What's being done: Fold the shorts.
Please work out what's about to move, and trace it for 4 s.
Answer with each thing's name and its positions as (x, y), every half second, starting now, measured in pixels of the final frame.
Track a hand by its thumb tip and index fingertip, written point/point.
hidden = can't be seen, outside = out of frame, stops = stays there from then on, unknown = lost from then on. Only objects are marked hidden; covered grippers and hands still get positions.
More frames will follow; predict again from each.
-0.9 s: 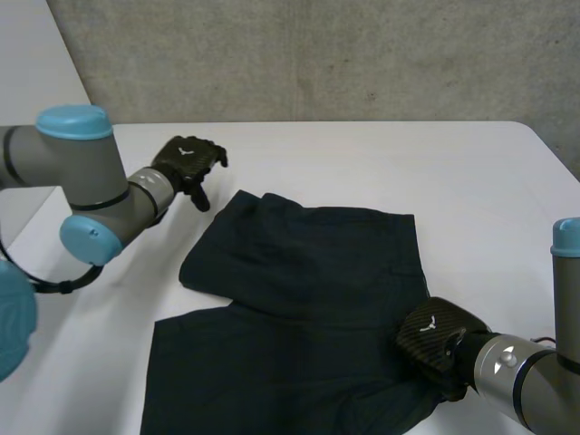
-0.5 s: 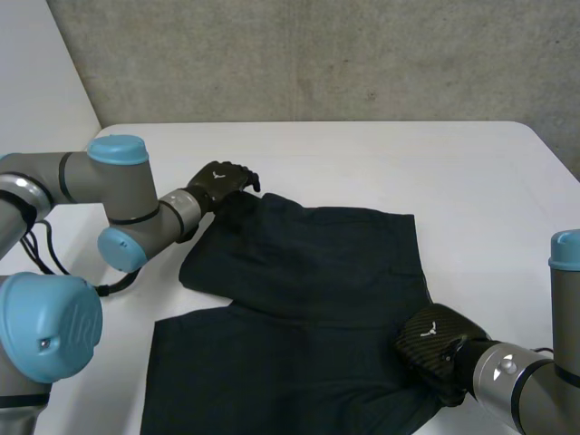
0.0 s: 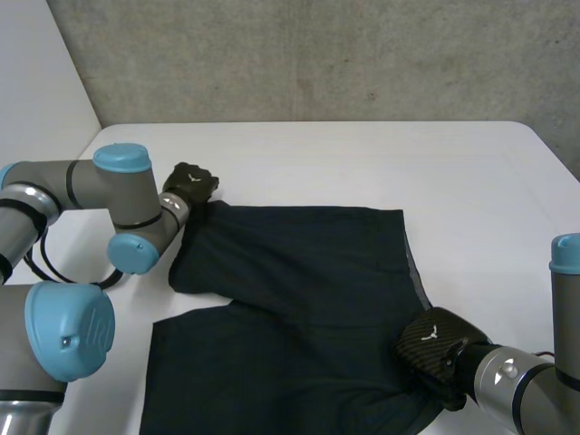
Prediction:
dark green shorts: (284, 326) (283, 324) (283, 312) (284, 304) stops
left robot hand: (203, 212)/(214, 192) (198, 216)/(223, 166) (205, 319)/(234, 264) (213, 390)/(238, 335) (220, 412)/(230, 366) (246, 415)/(256, 374) (260, 422)/(266, 389) (254, 420)/(256, 397) (249, 405)/(254, 385)
right robot hand: (419, 386)/(407, 371) (412, 362)/(402, 346) (409, 308)/(401, 292) (409, 276)/(400, 258) stops

